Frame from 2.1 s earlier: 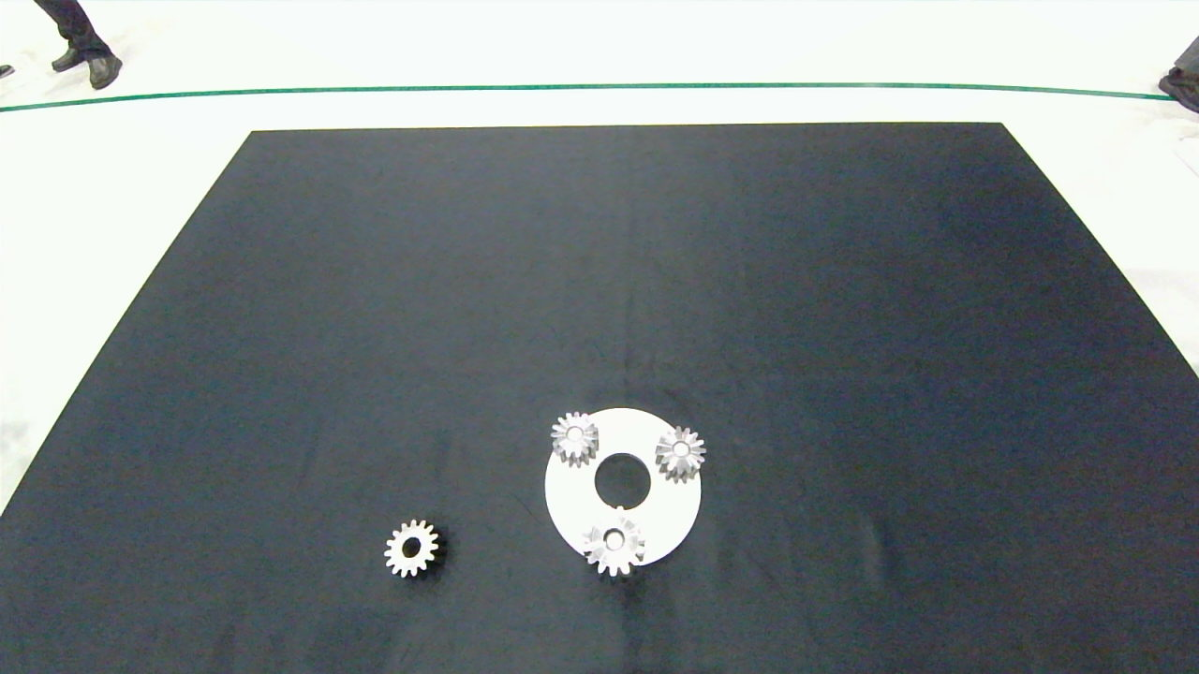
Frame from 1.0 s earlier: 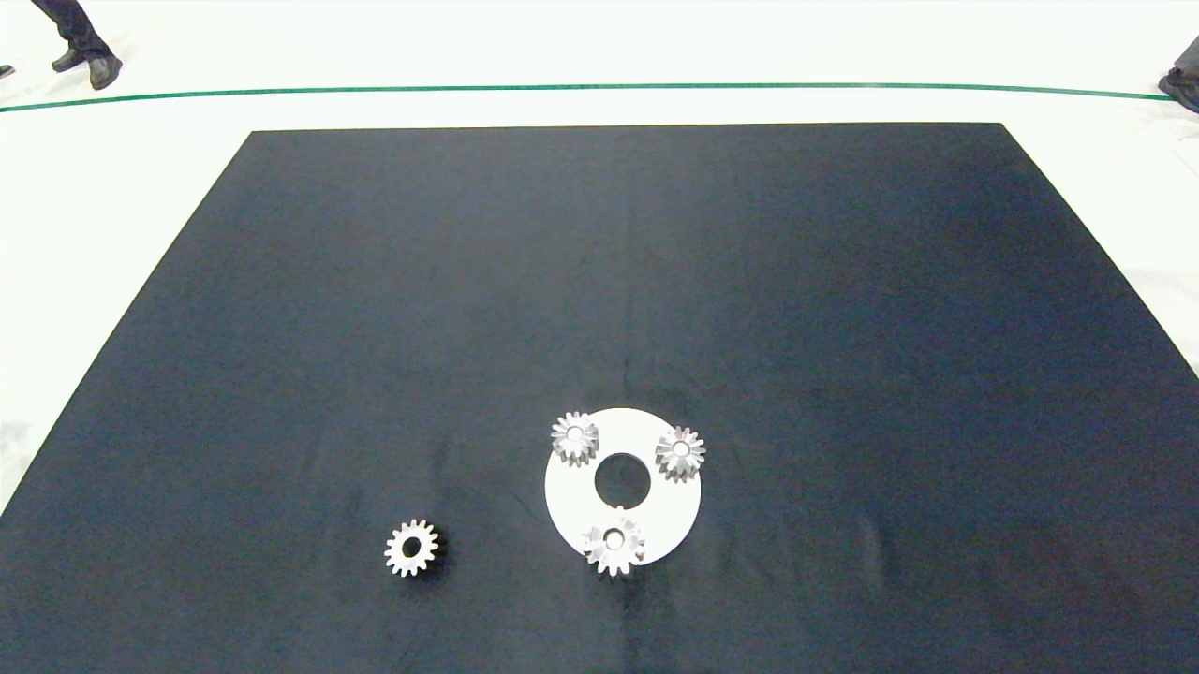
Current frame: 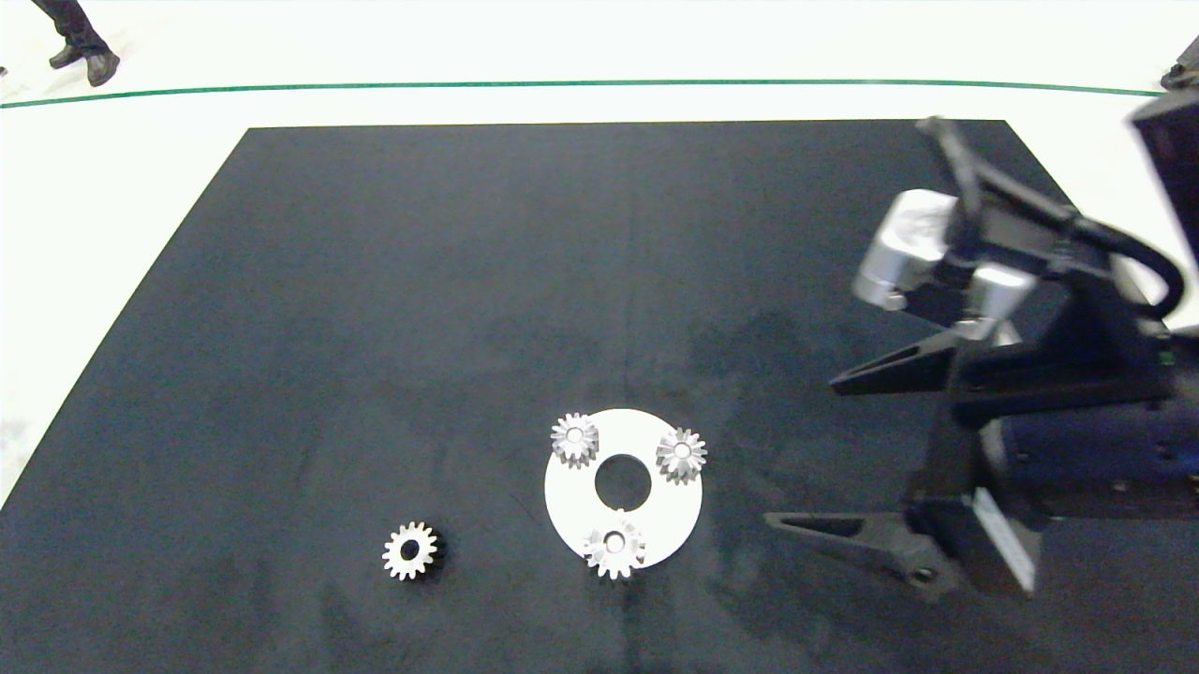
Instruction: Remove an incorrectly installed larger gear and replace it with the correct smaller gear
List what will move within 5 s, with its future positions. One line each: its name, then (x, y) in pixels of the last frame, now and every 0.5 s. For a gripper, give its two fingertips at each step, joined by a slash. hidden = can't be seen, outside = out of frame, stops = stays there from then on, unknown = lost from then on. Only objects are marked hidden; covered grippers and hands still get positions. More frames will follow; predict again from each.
large silver gear: (614, 543) (614, 543) (614, 543) (614, 543) (614, 543) hidden hidden (639, 549) (708, 552) (807, 585) (844, 612)
right gripper: (830, 386)/(764, 519) (654, 469)/(598, 589) (627, 499)/(579, 614) (630, 504)/(588, 610) (631, 505)/(594, 597) (627, 515)/(596, 586) (622, 524)/(598, 575) (634, 526)/(609, 580) (710, 525)/(684, 585) (806, 556)/(777, 615) (884, 550)/(841, 626)

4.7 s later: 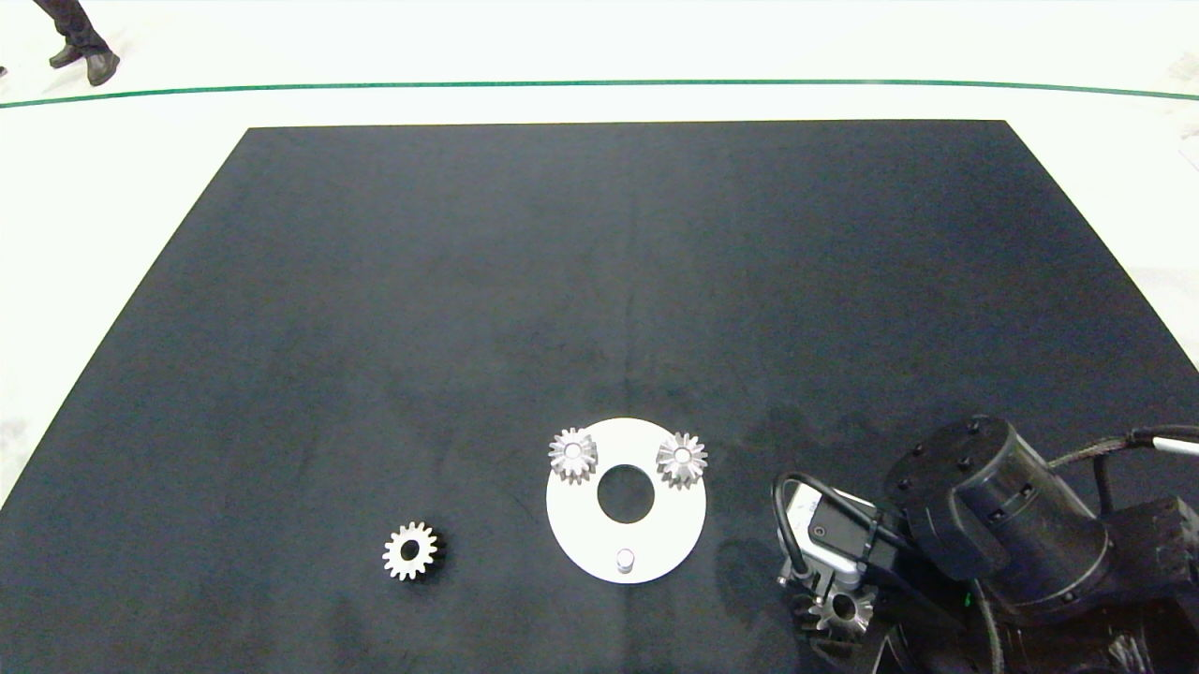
right gripper: (839, 578)/(809, 635) (923, 524)/(869, 618) (1038, 461)/(961, 595) outside outside outside outside outside outside outside outside
left gripper: outside outside outside (262, 436)/(372, 504) (351, 509)/(446, 597) (372, 518)/(460, 609) (392, 509)/(470, 595) (390, 509)/(459, 587) (396, 516)/(452, 580) (403, 524)/(445, 573) (405, 527)/(438, 567)

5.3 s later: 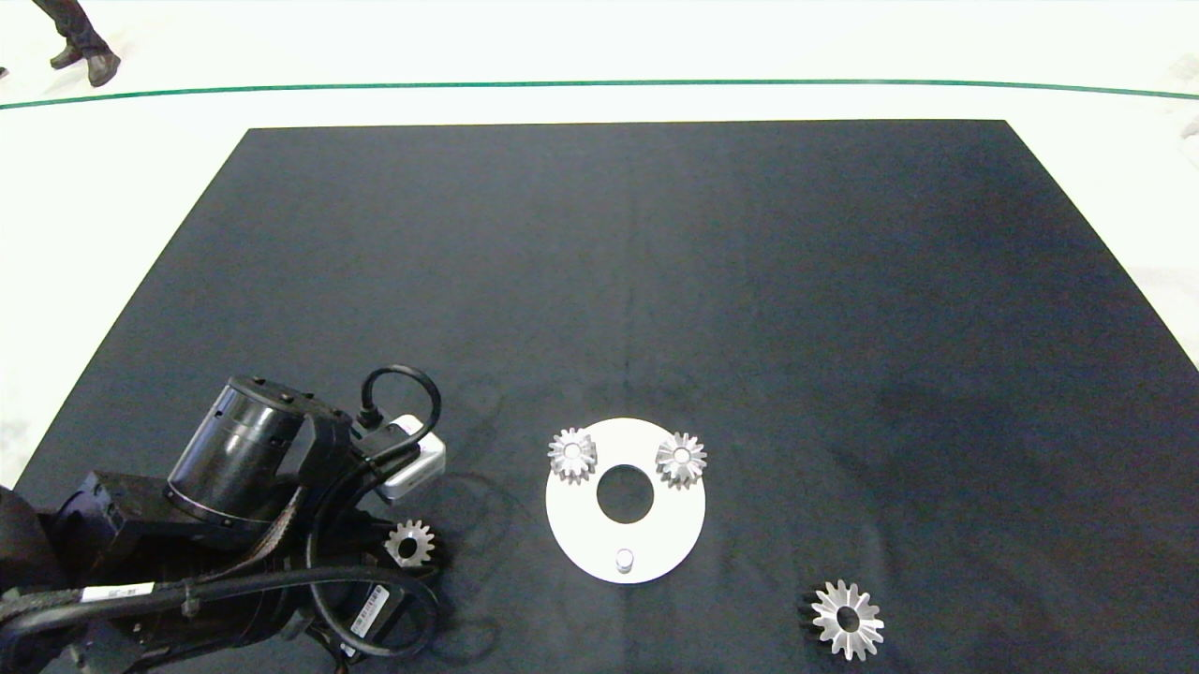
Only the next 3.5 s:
small silver gear: (408, 547) (463, 538) (517, 529) (585, 529) (611, 547) hidden hidden hidden
left gripper: (403, 524)/(437, 565) (456, 514)/(491, 561) (510, 503)/(545, 557) (577, 503)/(613, 557) (603, 524)/(639, 573) (617, 539)/(650, 586) stops

